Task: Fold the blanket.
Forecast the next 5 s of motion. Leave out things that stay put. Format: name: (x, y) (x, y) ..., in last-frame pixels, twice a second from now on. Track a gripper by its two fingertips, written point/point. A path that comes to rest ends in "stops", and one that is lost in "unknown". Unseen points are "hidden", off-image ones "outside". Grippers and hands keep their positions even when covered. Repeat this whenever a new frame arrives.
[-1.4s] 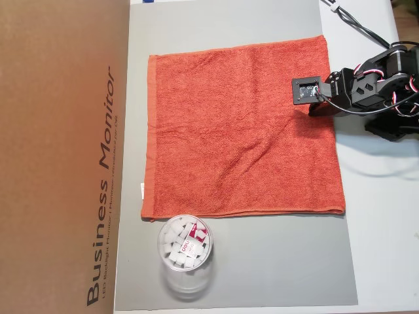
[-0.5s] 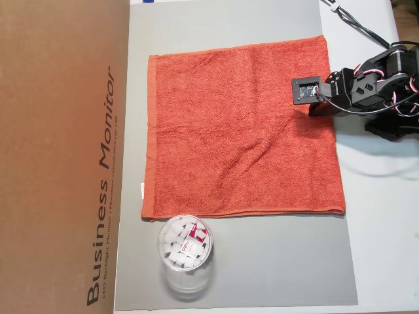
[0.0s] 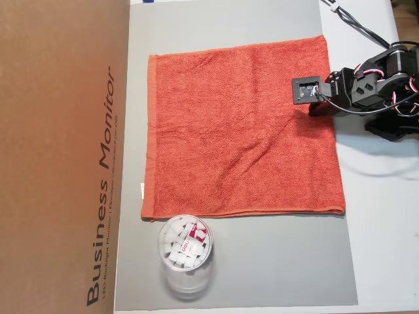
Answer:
gripper: (309, 113)/(309, 112) (309, 112)/(309, 112) (312, 109)/(312, 109) (311, 93)/(311, 93) (313, 59)/(313, 59) (318, 31)/(318, 31) (340, 23)/(341, 23) (354, 16)/outside (342, 25)/(356, 8) (329, 35)/(342, 18) (319, 44)/(331, 26)

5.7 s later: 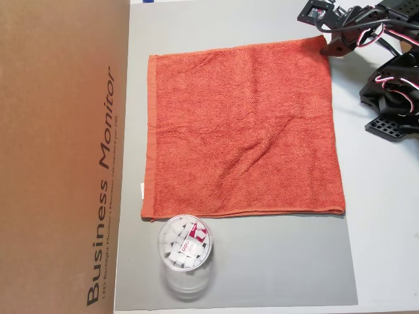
gripper: (321, 51)/(333, 34) (321, 55)/(332, 38) (315, 53)/(327, 36) (315, 52)/(319, 46) (316, 52)/(316, 52) (314, 49)/(314, 49) (316, 49)/(316, 49) (326, 45)/(326, 45) (309, 40)/(309, 40) (294, 38)/(294, 38) (276, 43)/(276, 43)

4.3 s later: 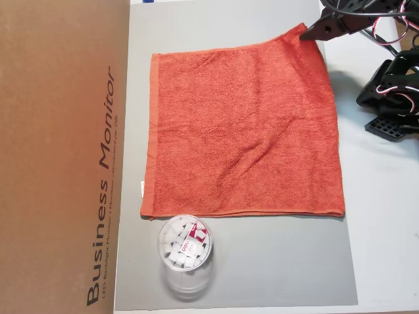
orange towel: (244, 132) (239, 133) (235, 134) (231, 136) (227, 142) (222, 146) (219, 150) (217, 153) stops
gripper: (300, 37)/(300, 37) (286, 42)/(286, 42) (258, 33)/(258, 33) (239, 50)/(239, 50) (223, 74)/(223, 74) (201, 98)/(201, 98) (179, 122)/(179, 122) (174, 161)/(174, 161) (167, 173)/(167, 173) (162, 184)/(162, 184) (168, 200)/(168, 200)

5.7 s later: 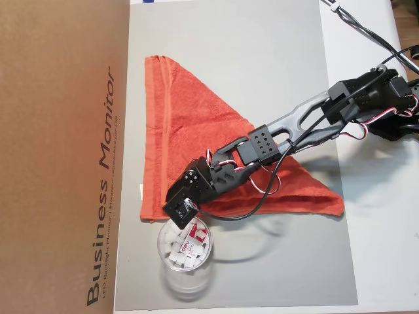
gripper: (166, 204)/(165, 204) (166, 208)/(161, 200) (167, 214)/(161, 201) (169, 214)/(163, 201) (162, 209)/(157, 203) (165, 170)/(163, 168) (199, 149)/(197, 145) (242, 141)/(238, 134) (282, 132)/(277, 127) (314, 148)/(300, 142) (338, 162)/(322, 162)

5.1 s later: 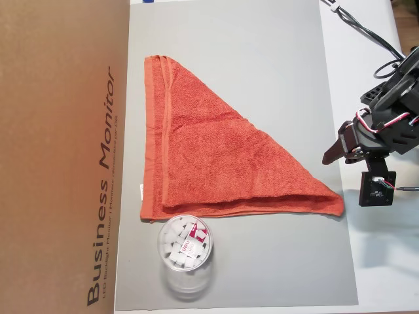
gripper: (342, 164)/(326, 164) (337, 183)/(321, 185) (342, 187)/(327, 190) (336, 198)/(322, 202) (345, 190)/(330, 194) (338, 200)/(324, 203) (336, 205)/(322, 208) (339, 208)/(324, 211) (340, 209)/(327, 212) (339, 208)/(332, 210) (331, 207)/(331, 208)

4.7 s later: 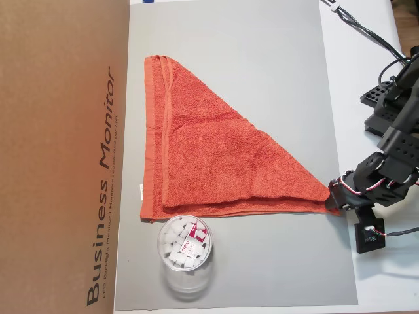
orange towel: (214, 156) (214, 156) (214, 156) (214, 157) (212, 155) (205, 150) (197, 142) (191, 135) (189, 124) (185, 107) (182, 97)
gripper: (336, 207)/(330, 208) (330, 207)/(330, 207) (318, 205)/(318, 205) (321, 208)/(321, 208) (316, 198)/(315, 198) (296, 177)/(296, 177) (264, 132)/(264, 132) (219, 87)/(219, 87) (186, 42)/(186, 42) (163, 6)/(163, 6) outside

